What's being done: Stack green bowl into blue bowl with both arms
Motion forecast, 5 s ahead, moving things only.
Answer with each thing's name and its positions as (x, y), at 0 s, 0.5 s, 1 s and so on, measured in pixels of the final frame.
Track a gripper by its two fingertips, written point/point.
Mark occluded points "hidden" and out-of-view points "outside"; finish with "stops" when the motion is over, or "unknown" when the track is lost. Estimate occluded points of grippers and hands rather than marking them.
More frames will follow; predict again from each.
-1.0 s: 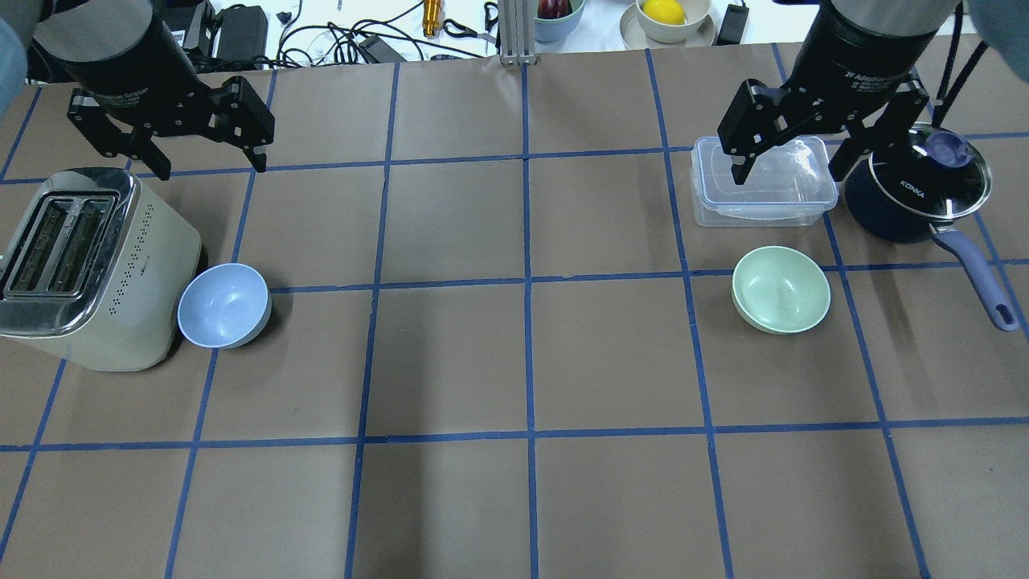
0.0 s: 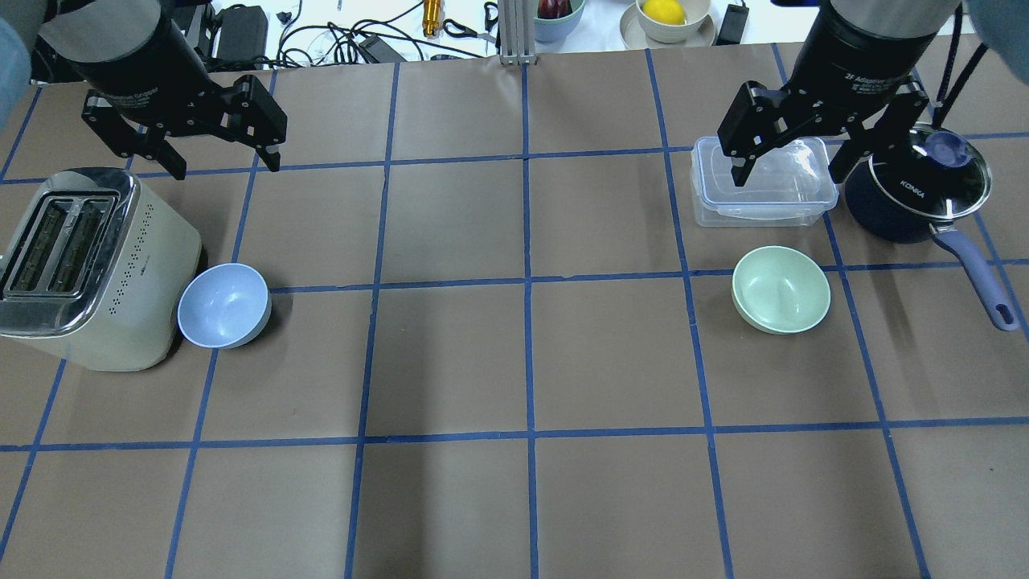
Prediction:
blue bowl: (223, 306) (223, 306) (223, 306) (223, 306) (223, 306) (237, 296) (267, 273) (346, 249) (459, 244) (505, 258) (517, 263)
green bowl: (780, 289) (780, 289) (780, 289) (780, 289) (780, 289) (781, 285) (784, 273) (796, 247) (805, 220) (802, 222) (792, 216)
robot's left gripper: (187, 171)/(273, 163) (177, 183)/(264, 175) (197, 250)/(273, 242) (223, 305)/(286, 300) (234, 313)/(292, 310) (250, 312)/(280, 312) (281, 293)/(284, 294) (396, 244)/(399, 244) (511, 231)/(513, 231) (548, 254)/(551, 253) (550, 255)/(559, 254)
robot's right gripper: (738, 181)/(827, 178) (740, 183)/(829, 181) (818, 180)/(898, 181) (822, 225)/(887, 224) (798, 270)/(856, 268) (790, 293)/(832, 292) (810, 292)/(813, 292) (831, 252)/(834, 252) (838, 227)/(842, 227) (834, 230)/(838, 230) (826, 225)/(830, 225)

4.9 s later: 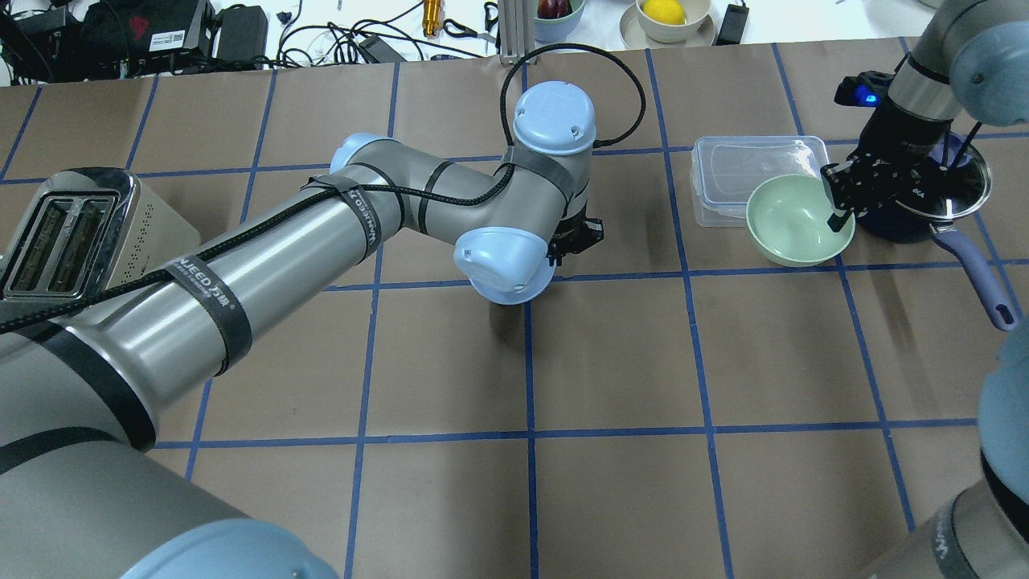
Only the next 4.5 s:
green bowl: (799, 220) (764, 205) (677, 196) (619, 214) (561, 231) (526, 247) (524, 256) stops
robot's left gripper: (552, 258)/(556, 258) (516, 219)/(556, 217) (368, 163)/(435, 162) (220, 170)/(300, 170) (204, 184)/(287, 183) (199, 170)/(278, 176) stops
robot's right gripper: (832, 229)/(835, 229) (804, 216)/(807, 217) (719, 210)/(722, 210) (605, 233)/(608, 233) (573, 244)/(576, 244) (564, 254)/(567, 255) (552, 250)/(582, 253) (608, 185)/(673, 192) (683, 170)/(764, 175) (724, 187)/(811, 186)

